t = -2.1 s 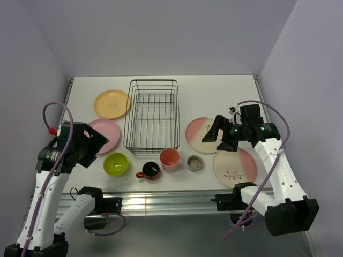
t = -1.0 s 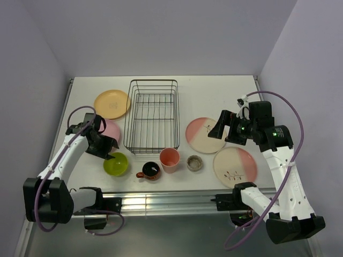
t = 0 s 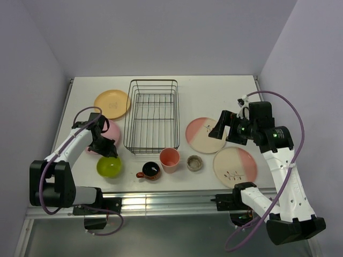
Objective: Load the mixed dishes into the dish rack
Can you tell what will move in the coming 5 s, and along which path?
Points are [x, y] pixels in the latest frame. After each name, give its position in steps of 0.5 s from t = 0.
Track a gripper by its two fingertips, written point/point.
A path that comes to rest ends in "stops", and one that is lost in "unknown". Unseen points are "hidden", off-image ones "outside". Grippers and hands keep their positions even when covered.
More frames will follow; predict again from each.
lime green bowl: [109, 167] [99, 148] [129, 112] [141, 96] [144, 87] [149, 73] [148, 72] [145, 87] [146, 108] [147, 122] [148, 123]
robot's left gripper: [116, 156]/[116, 156] [104, 135]/[104, 135] [125, 100]/[125, 100] [130, 94]/[130, 94] [132, 89]/[132, 89] [136, 72]/[136, 72] [136, 71]/[136, 71] [139, 79]/[139, 79] [146, 108]/[146, 108] [146, 113]/[146, 113] [147, 113]/[147, 113]
robot's right gripper: [209, 134]/[225, 139] [202, 128]/[218, 131] [182, 105]/[189, 113] [178, 97]/[177, 111] [174, 87]/[167, 102] [170, 82]/[159, 95] [173, 75]/[161, 89] [168, 83]/[172, 98] [169, 113]/[182, 112] [152, 130]/[166, 123] [146, 126]/[162, 119]

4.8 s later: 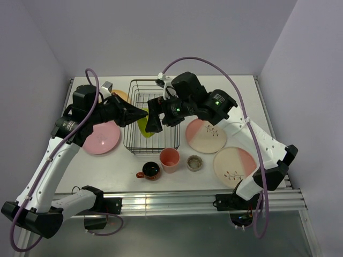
lime green bowl: [148, 123] [149, 123] [150, 123] [150, 124] [153, 124] [161, 121] [163, 123] [160, 128] [156, 131] [153, 131] [152, 131]
robot's left gripper: [147, 113]/[147, 113] [147, 114]/[147, 114] [148, 113]/[148, 113] [148, 116]/[149, 111] [130, 120]/[137, 100] [105, 137]/[114, 117] [111, 152]/[122, 139] [114, 161]/[127, 150] [117, 168]/[131, 157] [124, 172]/[136, 164] [132, 172]/[148, 167]
robot's right gripper: [146, 130]/[162, 123] [146, 126]/[162, 119] [148, 124]/[160, 119] [148, 125]/[160, 119] [151, 125]/[163, 119] [155, 123]/[167, 115] [158, 126]/[168, 117] [156, 131]/[166, 122] [152, 135]/[164, 124] [164, 107]/[182, 101] [191, 117]/[210, 114]

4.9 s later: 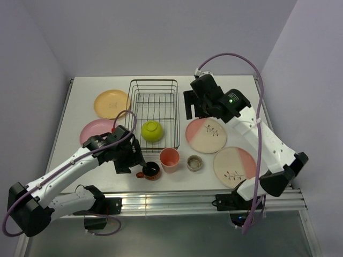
red-brown mug with black interior: [151, 171] [151, 171] [151, 171] [149, 166] [150, 157] [162, 127] [162, 121] [162, 117] [161, 117] [160, 115] [158, 115]
robot's left gripper: [131, 171]/[146, 165] [135, 172]/[151, 170] [138, 169]/[153, 168] [142, 172]/[144, 171] [144, 157]/[144, 157] [161, 128]/[161, 128] [161, 120]/[161, 120] [162, 120]/[162, 119] [163, 118]/[163, 118] stops
robot's right gripper: [190, 113]/[209, 111] [196, 122]/[215, 119] [200, 124]/[218, 121] [203, 124]/[222, 121] [182, 128]/[197, 125] [163, 123]/[169, 126] [164, 115]/[169, 116] [163, 115]/[172, 115] [161, 116]/[167, 116] [159, 114]/[163, 114] [157, 113]/[160, 113]

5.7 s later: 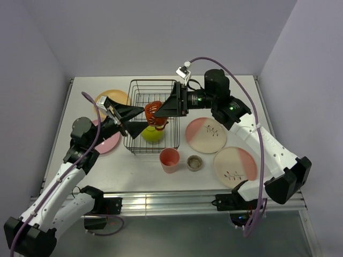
lime green bowl: [152, 131] [152, 131] [152, 131] [150, 132] [146, 133] stops
red-brown mug with black interior: [156, 114] [158, 112] [165, 119] [165, 122] [165, 127] [166, 128] [166, 128] [166, 128] [166, 130] [166, 126] [166, 124]
robot's left gripper: [148, 122]/[144, 108] [129, 128]/[136, 112] [127, 134]/[135, 118] [126, 135]/[134, 119] [125, 137]/[133, 121] [125, 138]/[133, 122] [125, 139]/[133, 122] [125, 140]/[133, 123] [127, 143]/[135, 128] [136, 150]/[147, 137] [142, 155]/[155, 144]
robot's right gripper: [154, 114]/[159, 115] [152, 112]/[167, 113] [153, 120]/[169, 116] [158, 123]/[174, 117] [157, 132]/[171, 124] [158, 133]/[173, 126] [158, 128]/[174, 124] [158, 129]/[174, 130] [158, 129]/[174, 129] [156, 120]/[173, 120] [166, 109]/[184, 110]

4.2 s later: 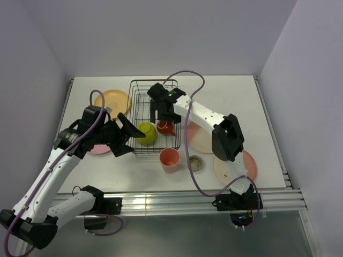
tall pink cup: [170, 160] [170, 160] [170, 160] [170, 161] [171, 160] [180, 133] [182, 120] [176, 114] [171, 109] [170, 108] [166, 108]
robot's left gripper: [133, 149]/[144, 135] [137, 152]/[149, 139] [147, 157]/[160, 149] [155, 163]/[165, 159] [160, 164]/[160, 164] [171, 138]/[171, 138] [168, 126]/[168, 126] [166, 122]/[166, 122] [163, 117]/[162, 117] [163, 117]/[163, 117] [166, 119]/[160, 110]
robot's right gripper: [156, 122]/[174, 123] [157, 122]/[175, 122] [195, 84]/[215, 90] [206, 100]/[226, 104] [204, 102]/[224, 106] [191, 109]/[205, 113] [187, 109]/[192, 113] [188, 105]/[189, 111] [189, 102]/[188, 108] [188, 98]/[185, 105] [185, 100]/[184, 104]

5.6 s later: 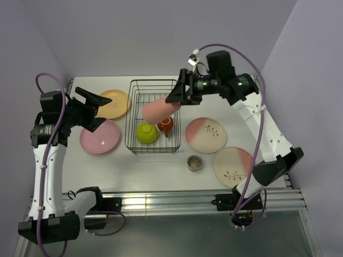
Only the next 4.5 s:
tall pink cup: [160, 109] [166, 132] [166, 136] [167, 136] [166, 137] [165, 139] [167, 143] stops
robot's left gripper: [105, 118]/[110, 100] [109, 127]/[120, 113] [118, 126]/[132, 114] [118, 126]/[132, 114] [118, 127]/[132, 116] [117, 130]/[131, 119] [117, 131]/[131, 120] [118, 133]/[132, 122] [118, 134]/[133, 122] [131, 132]/[146, 123]
robot's right gripper: [166, 101]/[176, 104] [162, 126]/[176, 124] [160, 129]/[173, 126] [157, 125]/[170, 122] [157, 127]/[169, 123] [152, 129]/[164, 123] [158, 139]/[169, 131] [158, 142]/[171, 134] [173, 139]/[190, 133] [200, 159]/[212, 160]

